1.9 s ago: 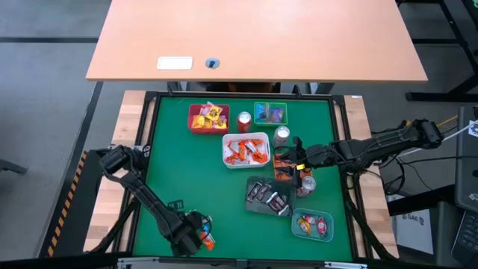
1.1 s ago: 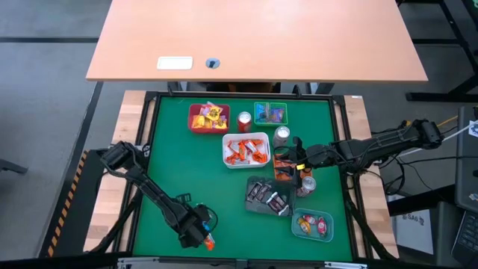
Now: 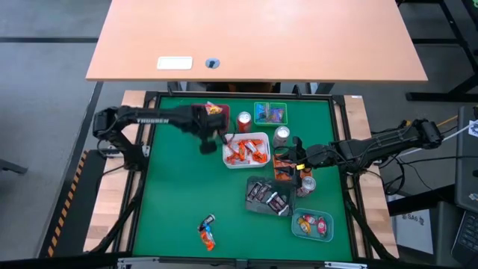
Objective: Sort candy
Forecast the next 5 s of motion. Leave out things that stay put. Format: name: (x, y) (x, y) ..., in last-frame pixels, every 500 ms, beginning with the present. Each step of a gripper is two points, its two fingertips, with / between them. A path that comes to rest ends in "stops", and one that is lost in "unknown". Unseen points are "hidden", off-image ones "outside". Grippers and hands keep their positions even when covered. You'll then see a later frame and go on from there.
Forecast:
robot's left gripper: (209, 132)/(209, 132) (206, 114)/(207, 117) (213, 137)/(215, 141) (209, 176)/(211, 182) (208, 204)/(210, 210) (209, 214)/(213, 223) (210, 217)/(214, 226) (209, 215)/(211, 221) (212, 215)/(213, 218) (219, 212)/(220, 215) (221, 208)/(222, 210)

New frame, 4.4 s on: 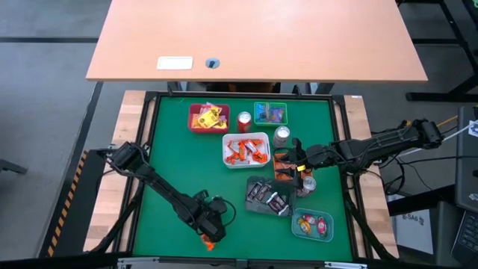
robot's left gripper: (217, 213)/(218, 216) (221, 208)/(222, 210) (219, 208)/(222, 214) (218, 204)/(220, 213) (213, 203)/(216, 212) (209, 202)/(212, 211) (205, 207)/(211, 214) (208, 209)/(215, 214) (208, 209)/(213, 214) (212, 211)/(213, 211) (234, 206)/(235, 207)

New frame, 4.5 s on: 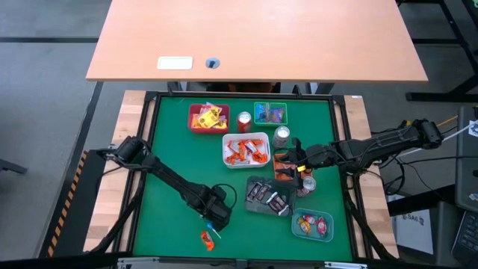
blue lollipop: (212, 229) (212, 229) (212, 229) (212, 229) (212, 229) hidden hidden hidden hidden hidden (222, 226)
robot's left gripper: (212, 211)/(213, 211) (234, 206)/(235, 207) (266, 196)/(266, 197) (268, 188)/(269, 193) (267, 200)/(265, 208) (234, 225)/(230, 233) (219, 229)/(214, 236) (218, 229)/(213, 236) (217, 228)/(214, 233) (216, 230)/(215, 231) (222, 224)/(222, 224)

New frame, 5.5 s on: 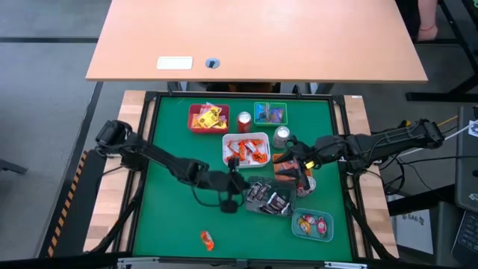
blue lollipop: hidden hidden hidden (267, 163) (267, 163) (270, 162) (283, 164) (284, 170) stops
robot's left gripper: (251, 188)/(251, 188) (267, 169)/(267, 169) (269, 165)/(269, 165) (269, 165)/(269, 165) (269, 164)/(269, 165) (268, 162)/(269, 169) (265, 166)/(266, 173) (252, 195)/(251, 202) (246, 204)/(245, 211) (222, 235)/(218, 242) (207, 238)/(203, 244)
robot's right gripper: (275, 174)/(273, 164) (269, 169)/(267, 159) (268, 169)/(266, 158) (267, 164)/(267, 162) (267, 163)/(267, 163) (270, 161)/(270, 161) (285, 162)/(285, 162) (287, 166)/(287, 165) (287, 169)/(287, 161) stops

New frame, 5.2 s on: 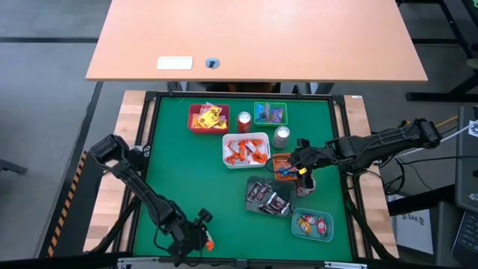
orange wrapped candy: (207, 240) (207, 240) (207, 240) (216, 238) (234, 220) (252, 156) (252, 145) (253, 146) (253, 150) stops
robot's left gripper: (206, 239)/(202, 244) (208, 237)/(204, 242) (208, 238)/(204, 243) (215, 236)/(214, 238) (232, 219)/(231, 220) (248, 159)/(248, 161) (247, 141)/(247, 142) (249, 138)/(251, 143) (231, 126)/(232, 133) (186, 112)/(187, 117) (170, 121)/(170, 122)
robot's right gripper: (288, 173)/(288, 162) (288, 173)/(288, 162) (288, 173)/(288, 162) (288, 173)/(288, 162) (288, 173)/(287, 162) (282, 172)/(282, 161) (280, 172)/(280, 161) (274, 171)/(274, 160) (272, 161)/(272, 148) (290, 134)/(290, 128) (310, 137)/(310, 135)

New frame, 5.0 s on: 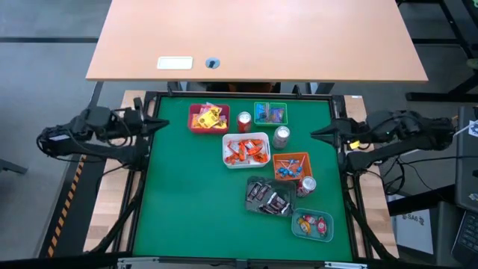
robot's left gripper: (170, 121)/(170, 122) (179, 137)/(179, 137) (184, 142)/(184, 142) (188, 142)/(188, 142) (188, 141)/(188, 141) (189, 146)/(189, 146) stops
robot's right gripper: (310, 137)/(310, 135) (316, 142)/(316, 141) (313, 146)/(313, 146) (301, 154)/(301, 154) (301, 157)/(301, 157) (301, 162)/(301, 162) (301, 162)/(301, 162) (301, 162)/(301, 162) (300, 157)/(300, 157) stops

